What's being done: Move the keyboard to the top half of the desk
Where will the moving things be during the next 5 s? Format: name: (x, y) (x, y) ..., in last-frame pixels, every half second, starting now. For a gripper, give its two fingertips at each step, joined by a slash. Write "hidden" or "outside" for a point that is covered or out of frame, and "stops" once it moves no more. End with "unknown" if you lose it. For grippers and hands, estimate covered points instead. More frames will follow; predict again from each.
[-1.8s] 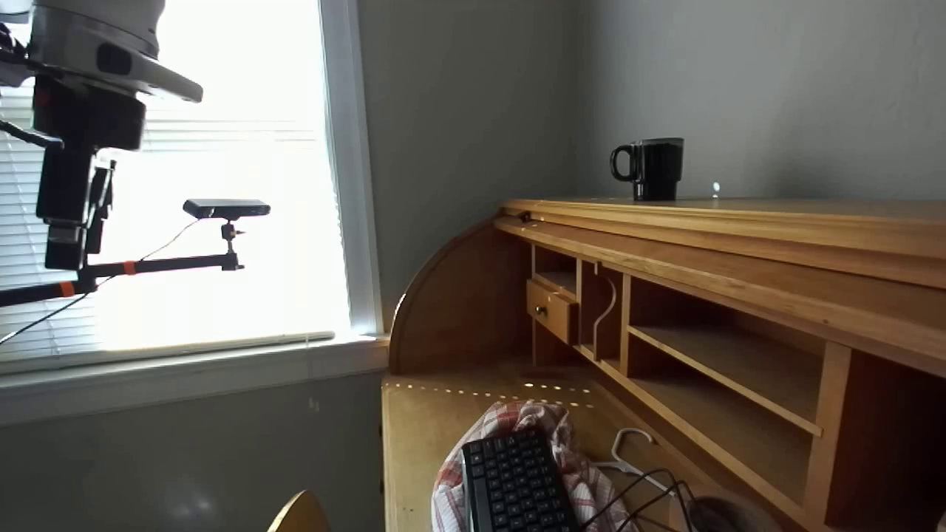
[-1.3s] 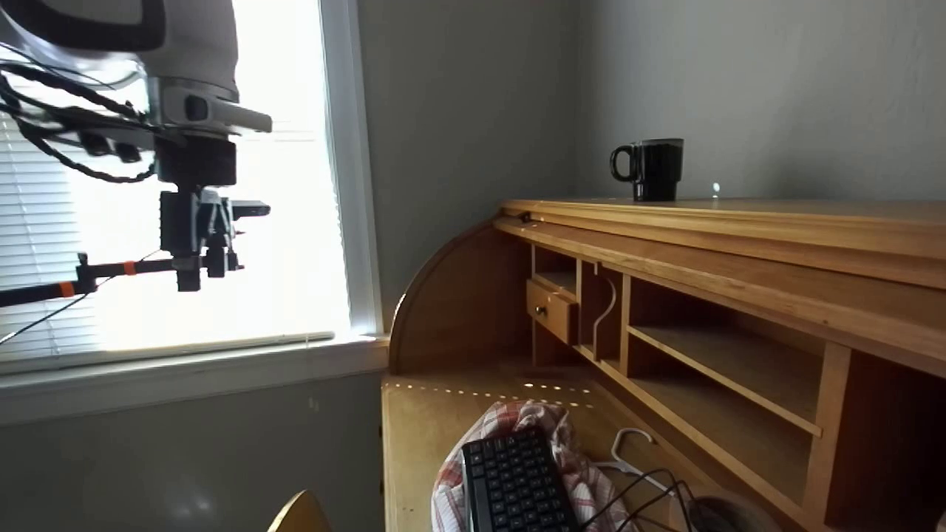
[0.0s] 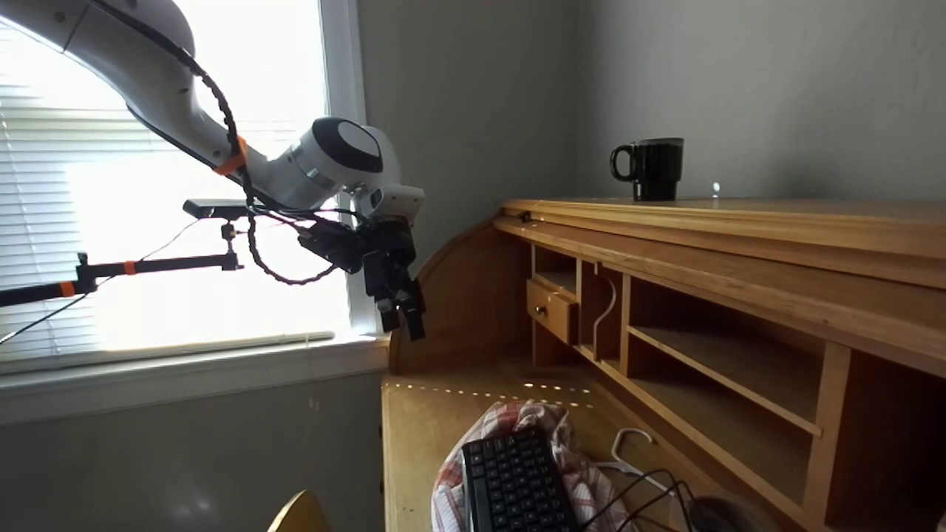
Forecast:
gripper: (396, 329)/(420, 339) (402, 331)/(425, 341) (460, 363)/(475, 370) (505, 389)/(510, 395) (510, 395)/(515, 400) (510, 410)/(514, 414) (506, 430)/(508, 431) (510, 439)/(512, 441) (511, 446)/(513, 450) (517, 451)/(520, 455) (518, 453)/(519, 455)

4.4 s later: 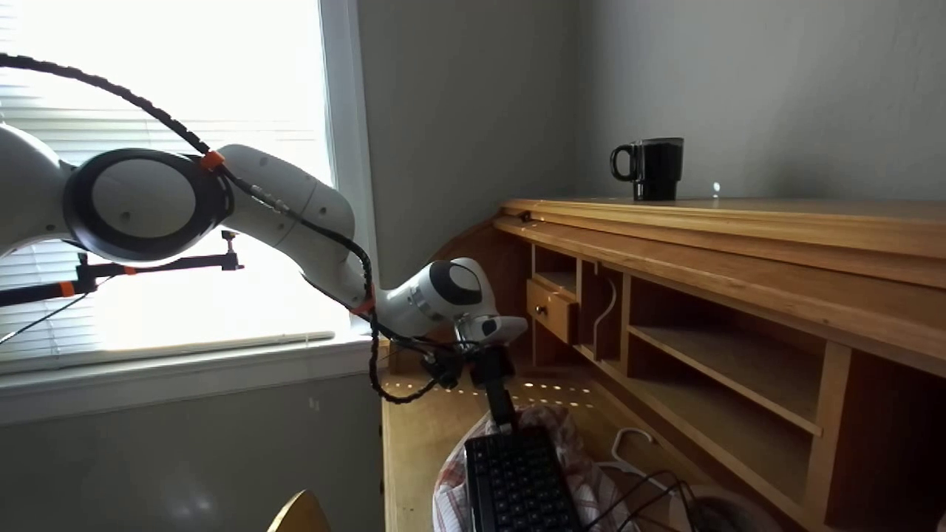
black keyboard: (525, 498) (525, 494) (525, 483) (525, 470) (522, 454) (496, 436) (493, 415) (510, 395) (579, 396) (619, 242) (660, 96)
gripper: (516, 451)/(519, 455) (517, 453)/(519, 455) (516, 435)/(518, 439) (520, 398)/(521, 403) (512, 382)/(512, 388) (489, 339)/(491, 345) (459, 314)/(465, 321) (454, 246)/(460, 255) (437, 212)/(444, 223) (418, 172)/(426, 183) (437, 112)/(446, 123)

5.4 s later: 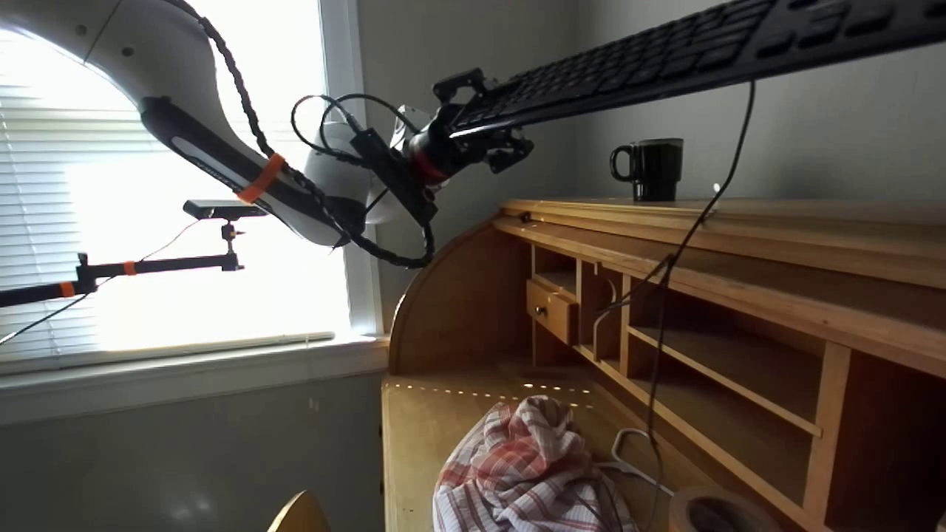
black keyboard: (724, 44) (788, 105) (802, 117) (814, 124) (825, 118) (828, 142) (822, 157) (816, 172) (813, 183) (813, 189) (813, 191)
gripper: (521, 75)/(530, 89) (612, 80)/(616, 96) (645, 93)/(648, 108) (677, 96)/(680, 112) (695, 69)/(703, 109) (687, 56)/(700, 135) (689, 89)/(683, 167) (664, 111)/(647, 182) (652, 128)/(633, 188) (655, 142)/(635, 192) (635, 142)/(616, 186)

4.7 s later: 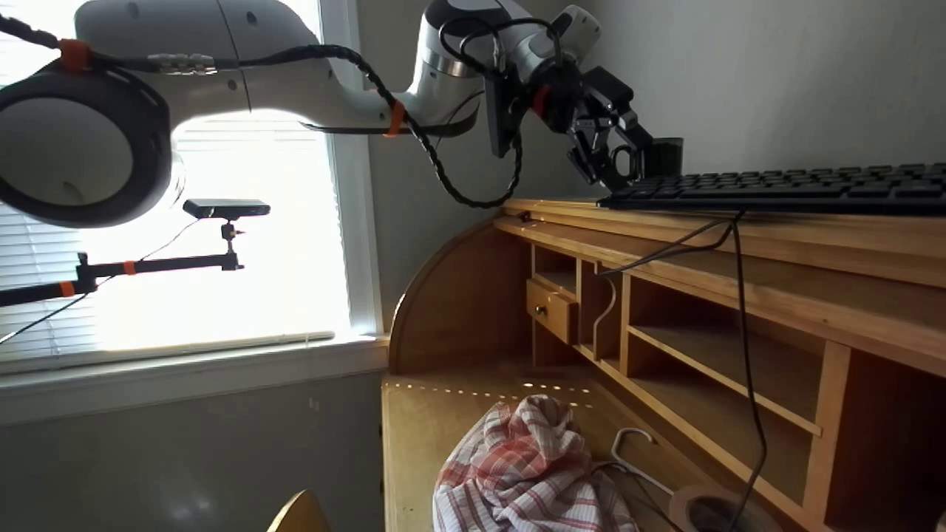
gripper: (649, 144)/(629, 190) (624, 152)/(608, 186) (612, 202)/(606, 208) (602, 196)/(602, 196) (556, 184)/(556, 184) (561, 208)/(561, 208) (633, 238)/(633, 238) (645, 234)/(644, 234) (625, 225)/(625, 225) (618, 203)/(617, 203) (615, 204)/(615, 204)

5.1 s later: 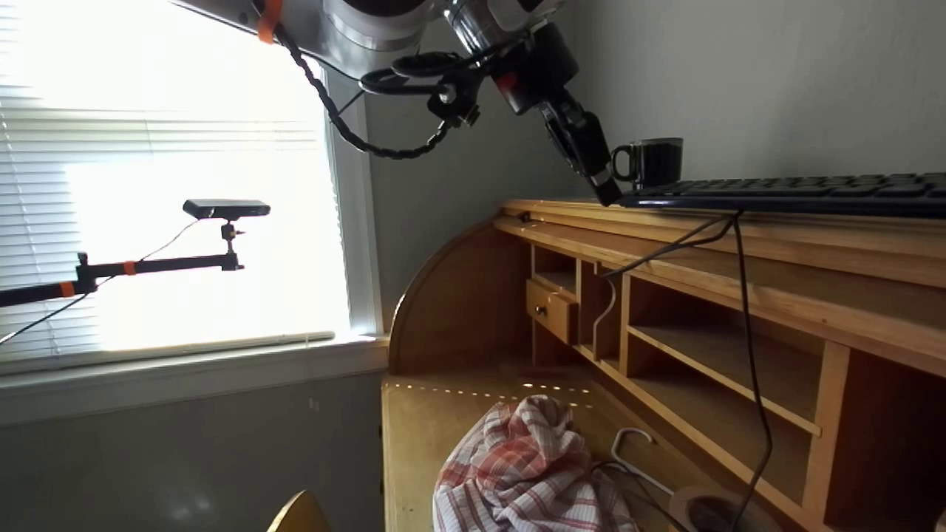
gripper: (616, 202)/(615, 202) (619, 202)/(618, 202) (631, 194)/(631, 194) (644, 190)/(644, 190) (637, 182)/(636, 182) (620, 198)/(620, 198) (624, 202)/(624, 202) (636, 202)/(635, 202) (654, 193)/(654, 192) (672, 188)/(671, 188) (680, 188)/(680, 188)

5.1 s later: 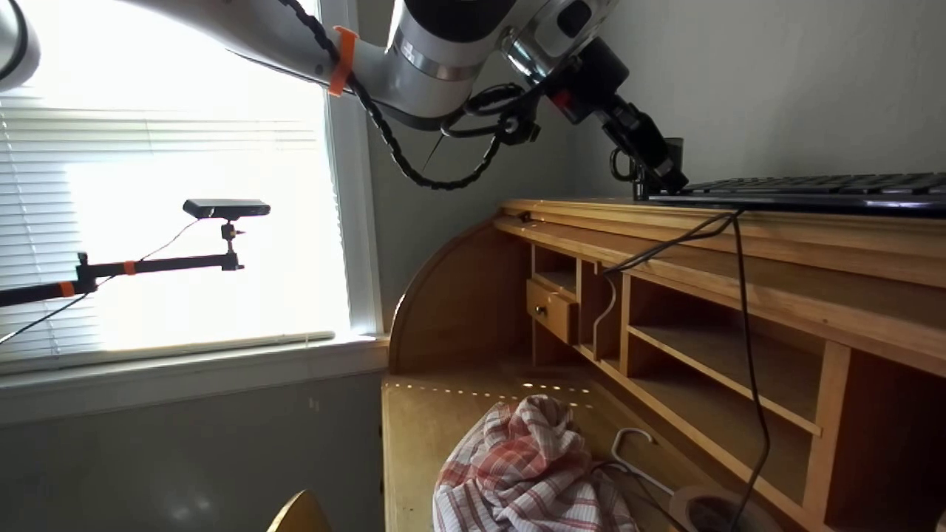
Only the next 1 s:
gripper: (682, 188)/(682, 188) (652, 183)/(651, 183) (541, 182)/(556, 185)

